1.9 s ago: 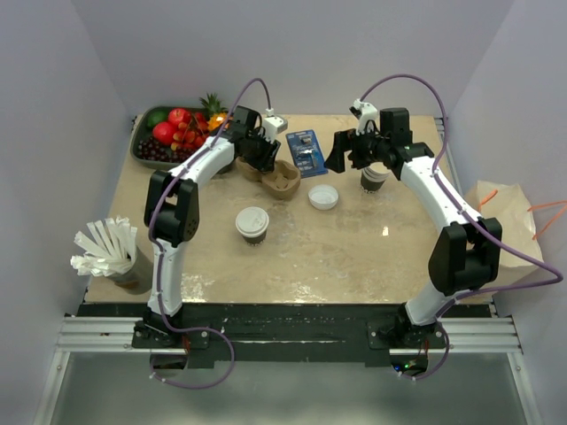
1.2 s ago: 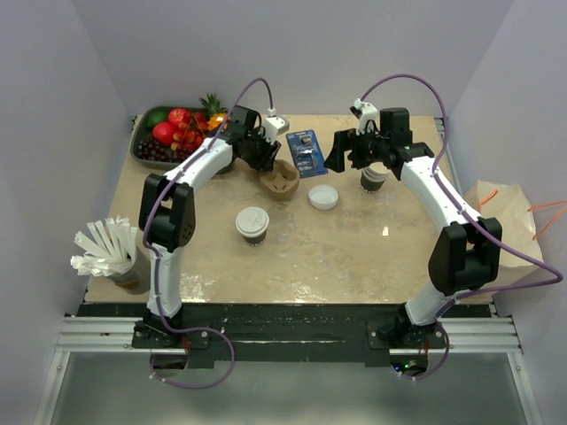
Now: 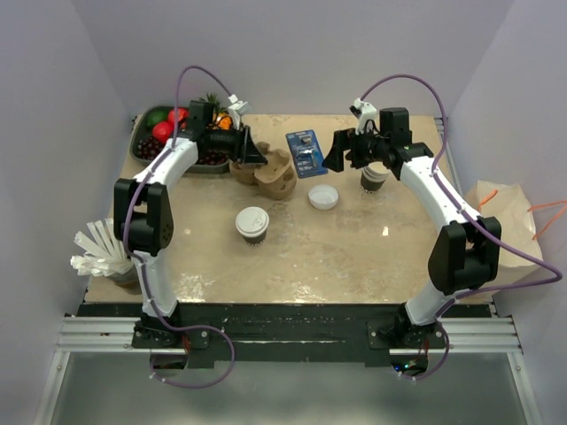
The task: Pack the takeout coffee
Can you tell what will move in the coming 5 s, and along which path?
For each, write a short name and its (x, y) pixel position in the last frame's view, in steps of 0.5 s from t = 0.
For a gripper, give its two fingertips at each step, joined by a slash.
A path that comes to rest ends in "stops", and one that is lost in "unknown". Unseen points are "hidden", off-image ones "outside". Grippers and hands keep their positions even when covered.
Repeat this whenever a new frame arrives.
brown pulp cup carrier: (262, 162) (261, 159) (281, 172) (288, 183) (290, 187) (291, 189) (298, 189) (302, 188) (306, 186) stops
paper bag with orange handles: (498, 234) (493, 236) (491, 236) (491, 236) (491, 236) (487, 235) (464, 236) (439, 229) (418, 213) (419, 207) (420, 208)
robot's left gripper: (263, 158)/(267, 161) (263, 154)/(265, 157) (282, 164)/(285, 173) (282, 175)/(286, 185) (286, 179)/(289, 189) (286, 180)/(289, 190) (293, 181)/(296, 191) (298, 179)/(300, 190) (301, 178)/(304, 187) (304, 172)/(306, 182) (303, 177)/(305, 186)
robot's right gripper: (323, 164)/(345, 157) (330, 152)/(353, 139) (468, 96)/(513, 90) (525, 178)/outside (552, 203)/outside (539, 207)/(542, 207) (503, 204)/(503, 204) (469, 189)/(469, 188) (446, 184)/(456, 178) (448, 179)/(463, 171) (455, 166)/(477, 146)

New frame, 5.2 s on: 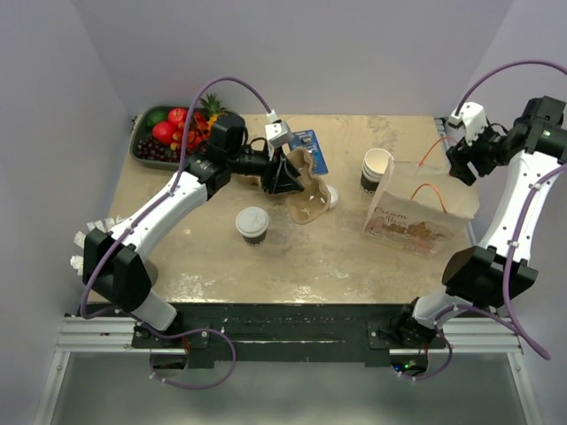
brown pulp cup carrier: (306, 186) (304, 187) (305, 179) (311, 165) (317, 161) (326, 163) (344, 158) (346, 163) (347, 172) (373, 186) (398, 195)
paper bag with orange handles: (420, 208) (421, 206) (402, 211) (391, 212) (390, 210) (381, 213) (391, 205) (406, 211) (414, 220) (412, 222) (406, 220)
robot's left gripper: (301, 178)/(304, 187) (301, 179)/(303, 188) (299, 176)/(302, 186) (307, 156)/(311, 166) (306, 148)/(311, 158) (317, 155)/(321, 166) (342, 147)/(344, 161) (342, 150)/(344, 165) (341, 160)/(343, 174) (359, 166)/(359, 182) (400, 190)/(401, 206)
robot's right gripper: (450, 172)/(468, 153) (440, 178)/(449, 167) (433, 180)/(433, 180) (415, 208)/(415, 208) (427, 196)/(428, 196) (411, 210)/(411, 210) (417, 195)/(417, 194) (441, 196)/(441, 196) (424, 217)/(425, 217) (420, 207)/(420, 207) (416, 208)/(416, 208)

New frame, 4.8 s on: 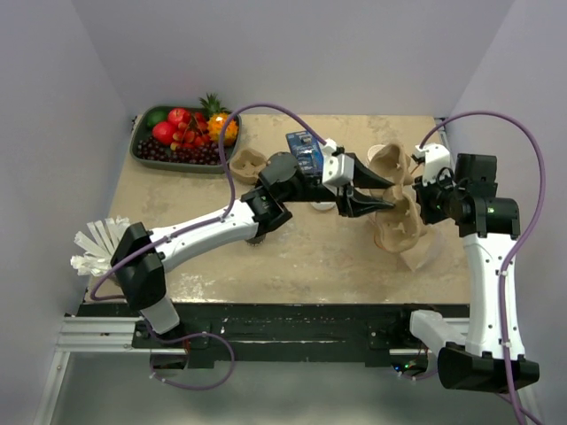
brown pulp cup carrier: (395, 197) (405, 191) (394, 205) (391, 206) (390, 212) (388, 214) (388, 212) (391, 217) (387, 223) (384, 227) (383, 227)
paper bag with orange handles: (408, 222) (401, 216) (399, 212) (399, 212) (398, 209) (398, 212) (396, 215) (395, 216) (392, 218) (389, 220) (388, 220)
robot's left gripper: (394, 186)/(394, 202) (401, 182)/(404, 198) (387, 199)/(390, 213) (386, 196)/(388, 209) (388, 203)/(389, 216) (387, 209)/(388, 220) (385, 198)/(388, 207) (387, 202)/(391, 213) (384, 209)/(389, 221) (382, 214)/(386, 227) (387, 215)/(391, 227)

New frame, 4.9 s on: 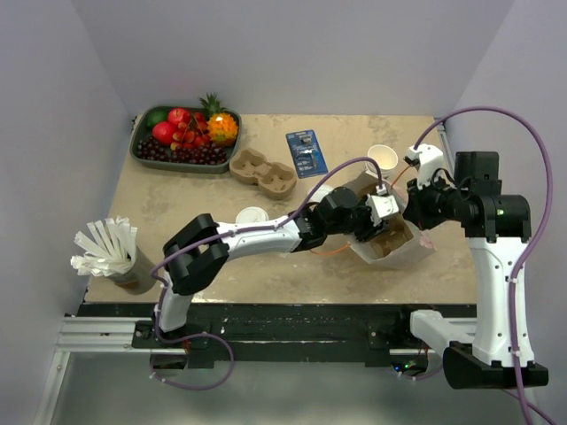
brown pulp cup carrier: (384, 228) (382, 227) (384, 224) (387, 225) (389, 226) (390, 224) (390, 224) hidden (389, 234) stops
robot's left gripper: (384, 216)/(389, 228) (381, 220)/(385, 232) (384, 219)/(388, 231) (389, 222)/(393, 234) (394, 224)/(399, 235) (402, 221)/(407, 233) (394, 224)/(400, 235) (379, 224)/(384, 236) (390, 228)/(395, 238) (393, 227)/(399, 237) (397, 225)/(403, 236)
robot's right gripper: (406, 214)/(406, 214) (406, 213)/(407, 213) (409, 210)/(410, 210) (414, 213)/(414, 213) (412, 216)/(412, 216) (410, 214)/(410, 214) (409, 213)/(410, 213) (395, 208)/(395, 208) (410, 197)/(421, 191) (408, 187)/(408, 187) (404, 188)/(404, 188)

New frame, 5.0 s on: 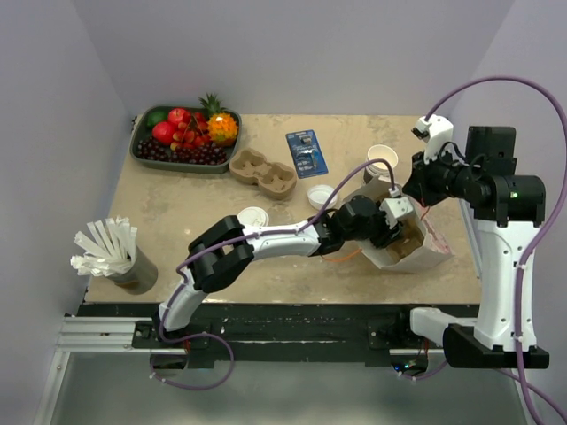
brown pulp cup carrier: (393, 235) (396, 234) (399, 234) hidden hidden (372, 230) (372, 223) (378, 222) (379, 222) (382, 220) hidden
paper bag with orange handles: (397, 226) (401, 227) (405, 228) (412, 228) (401, 225) (378, 219) (376, 210) (377, 210) (378, 209) (385, 199) (381, 180)
robot's left gripper: (398, 225)/(403, 236) (396, 228)/(401, 239) (408, 225)/(413, 236) (417, 220)/(422, 232) (415, 219)/(422, 241) (406, 200)/(412, 241) (361, 147)/(362, 192) (339, 195)/(327, 234) (353, 232)/(346, 242) (360, 214)/(360, 214) (370, 150)/(370, 150)
robot's right gripper: (404, 188)/(404, 188) (391, 190)/(391, 190) (380, 196)/(381, 195) (379, 195)/(379, 195) (379, 194)/(380, 194) (386, 169)/(386, 169) (385, 162)/(386, 162) (384, 167)/(384, 167) (382, 171)/(382, 171) (384, 159)/(384, 159) (387, 122)/(387, 122)

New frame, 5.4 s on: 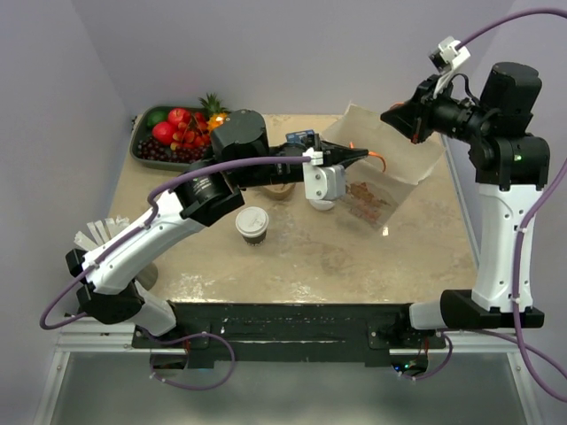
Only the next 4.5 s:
paper bag with orange handles: (378, 166) (371, 180) (367, 194) (367, 197) (356, 213) (358, 190) (364, 188) (337, 221) (334, 231) (339, 225)
robot's left gripper: (368, 152)/(368, 152) (358, 174)/(358, 176) (338, 182)/(340, 222) (356, 173)/(355, 213) (374, 187)/(374, 187) (367, 168)/(367, 168) (368, 169)/(368, 169) (342, 201)/(341, 240) (342, 194)/(338, 236) (346, 212)/(346, 214)
robot's right gripper: (383, 114)/(383, 114) (376, 128)/(378, 127) (365, 149)/(386, 136) (370, 159)/(393, 143) (397, 157)/(398, 157) (406, 116)/(406, 116) (404, 109)/(404, 109) (372, 172)/(397, 153) (365, 185)/(386, 161) (362, 163)/(366, 159)

